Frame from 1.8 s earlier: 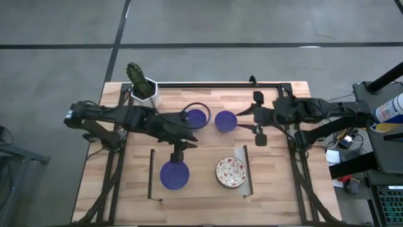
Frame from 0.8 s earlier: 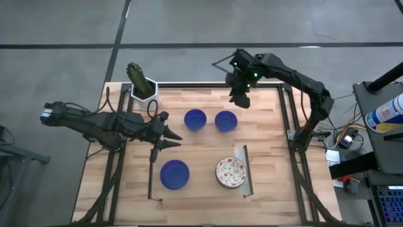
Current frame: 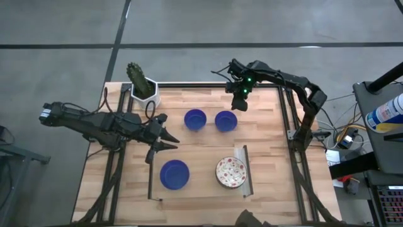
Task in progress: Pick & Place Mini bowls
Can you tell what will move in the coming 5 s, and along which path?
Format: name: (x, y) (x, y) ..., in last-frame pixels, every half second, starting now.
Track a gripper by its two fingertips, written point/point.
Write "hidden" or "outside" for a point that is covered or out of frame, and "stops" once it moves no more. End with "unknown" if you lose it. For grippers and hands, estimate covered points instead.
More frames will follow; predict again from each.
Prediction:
small blue bowl: (226, 121) (226, 121) (226, 121) (226, 122) (230, 118) (232, 121) (233, 124) (231, 133) (229, 140) (225, 137) (214, 125)
robot's left gripper: (179, 142)/(178, 147) (179, 143)/(178, 147) (179, 143)/(178, 147) (179, 143)/(177, 147) (179, 143)/(178, 147) (181, 135)/(181, 140) (195, 131)/(195, 136) (206, 127)/(205, 132) (211, 130)/(210, 135) (214, 131)/(212, 136) (205, 120)/(205, 125)
robot's right gripper: (231, 110)/(231, 106) (230, 114)/(231, 110) (231, 117)/(232, 113) (231, 118)/(232, 116) (232, 111)/(232, 111) (235, 100)/(235, 100) (233, 112)/(233, 112) (229, 123)/(229, 123) (223, 129)/(223, 129) (222, 129)/(222, 129) (215, 113)/(215, 113)

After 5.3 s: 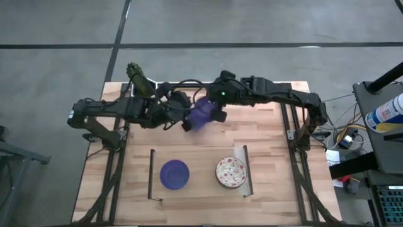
small blue bowl: (203, 110) (200, 104) (198, 102) (197, 103) (192, 115) (183, 140) (175, 163) (174, 172) stops
robot's left gripper: (191, 98)/(193, 102) (190, 96)/(193, 99) (189, 93)/(191, 96) (190, 92)/(190, 92) (189, 96)/(189, 96) (178, 121)/(178, 121) (174, 154)/(174, 154) (174, 158)/(174, 158) (174, 160)/(174, 160) (173, 158)/(174, 162) (179, 138)/(180, 142)
robot's right gripper: (210, 99)/(210, 99) (207, 90)/(207, 90) (205, 93)/(205, 93) (205, 94)/(205, 93) (205, 98)/(206, 90) (218, 91)/(221, 81) (219, 93)/(222, 84) (219, 92)/(223, 83) (220, 93)/(223, 83) (219, 93)/(222, 84) (222, 97)/(225, 88)

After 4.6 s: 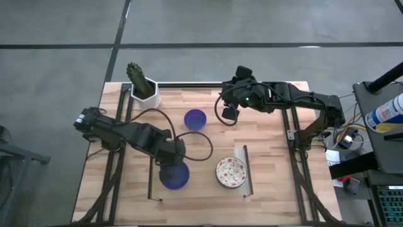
robot's left gripper: (173, 159)/(174, 162) (180, 130)/(181, 134) (188, 104)/(189, 107) (185, 109)/(187, 111) (185, 114)/(187, 116) (184, 114)/(186, 116) (183, 114)/(185, 116) (181, 114)/(183, 115) (182, 116)/(184, 118) (186, 117)/(186, 117) (185, 103)/(185, 103)
robot's right gripper: (220, 93)/(223, 84) (223, 99)/(225, 90) (227, 103)/(229, 95) (229, 107)/(231, 98) stops

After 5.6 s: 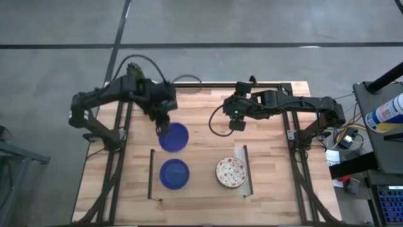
small blue bowl: (173, 137) (172, 159) (171, 175) stops
robot's left gripper: (170, 124)/(170, 124) (168, 152)/(168, 152) (169, 159)/(169, 159) (170, 158)/(170, 159) (169, 154)/(169, 157) (185, 142)/(185, 142) (172, 133)/(172, 133) (160, 144)/(160, 144) stops
robot's right gripper: (229, 108)/(231, 100) (229, 108)/(231, 100) (229, 108)/(231, 100) (229, 109)/(231, 100) (229, 109)/(231, 102) (227, 119)/(227, 119) (244, 124)/(244, 124) (246, 125)/(247, 125) (246, 133)/(246, 133) (246, 138)/(246, 138) (246, 138)/(246, 138)

